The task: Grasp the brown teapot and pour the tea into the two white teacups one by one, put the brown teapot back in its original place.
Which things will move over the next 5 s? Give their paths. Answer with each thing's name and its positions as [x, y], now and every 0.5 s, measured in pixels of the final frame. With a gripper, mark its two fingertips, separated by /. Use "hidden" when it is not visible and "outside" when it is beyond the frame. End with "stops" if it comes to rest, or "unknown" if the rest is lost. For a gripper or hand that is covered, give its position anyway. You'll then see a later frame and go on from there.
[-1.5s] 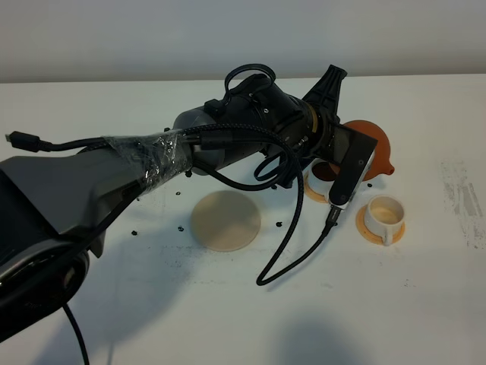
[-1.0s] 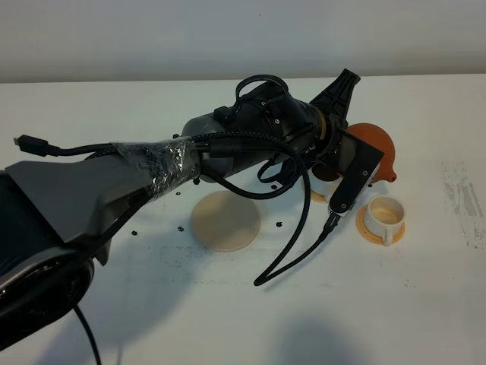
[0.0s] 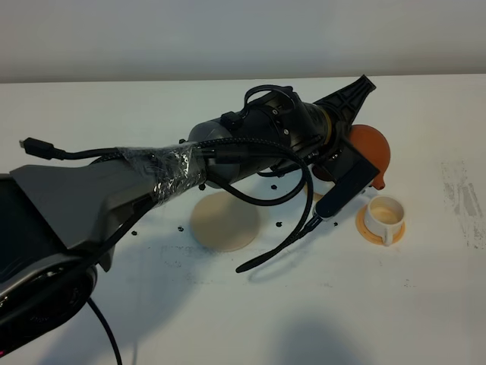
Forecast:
brown teapot: [361, 154] [363, 155] [364, 156] [366, 157] [368, 156] [368, 158] [370, 164] stops
black robot gripper: [344, 128]/[336, 135] [347, 128]/[338, 136] [350, 128]/[341, 137] [353, 128]/[345, 136] [356, 126]/[347, 135] [357, 128]/[349, 136] [361, 134]/[353, 143] stops

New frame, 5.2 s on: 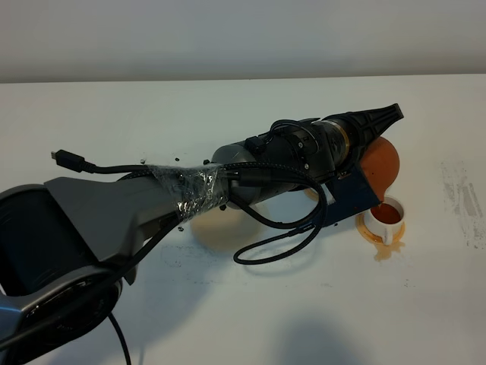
brown teapot: [372, 165] [373, 164] [374, 163] [376, 163] [378, 163] [381, 163] [381, 156] [360, 182] [336, 214] [312, 246] [305, 258]
black robot gripper: [363, 135]/[355, 144] [365, 134]/[356, 143] [367, 134]/[358, 142] [368, 133]/[360, 141] [370, 133]/[362, 141] [372, 133]/[363, 141] [362, 130]/[354, 139] [338, 167]/[331, 170] [311, 210]/[306, 208] [284, 254]/[281, 246] [279, 270]/[274, 261]

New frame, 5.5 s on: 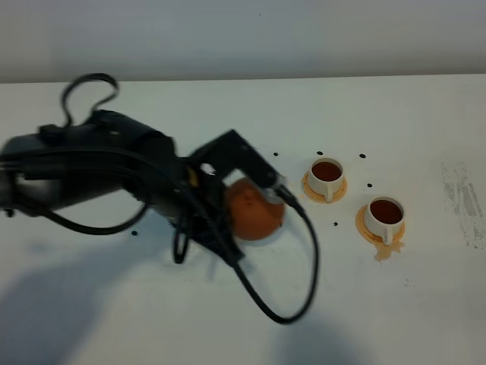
brown teapot: [252, 211] [211, 209] [216, 215] stops
black robot gripper: [228, 230]/[222, 221] [189, 234]/[181, 227] [194, 239]/[186, 232] [195, 240]/[187, 233] [204, 240]/[183, 226] [148, 186]/[140, 158] outside outside outside outside outside

